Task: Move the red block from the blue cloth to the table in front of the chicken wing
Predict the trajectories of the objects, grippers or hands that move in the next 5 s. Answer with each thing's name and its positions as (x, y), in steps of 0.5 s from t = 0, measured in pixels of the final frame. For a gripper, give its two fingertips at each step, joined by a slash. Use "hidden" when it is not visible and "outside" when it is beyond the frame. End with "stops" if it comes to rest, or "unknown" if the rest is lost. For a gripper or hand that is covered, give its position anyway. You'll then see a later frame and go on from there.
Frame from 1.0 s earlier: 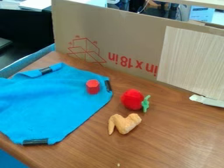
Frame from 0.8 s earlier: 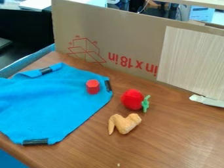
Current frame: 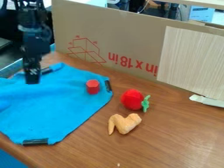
red hexagonal block: (93, 87) (93, 87) (93, 87) (93, 87) (93, 87) (93, 87) (93, 87) (94, 85) (92, 111) (94, 135) (94, 140)
black robot gripper: (33, 83)/(28, 70) (61, 81)/(51, 69) (83, 85)/(73, 72) (94, 86)/(84, 73) (99, 88)/(90, 75) (98, 91)/(89, 79) (96, 90)/(89, 81) (96, 89)/(90, 79) (92, 116)/(88, 103) (94, 142)/(91, 127) (93, 153)/(90, 128)

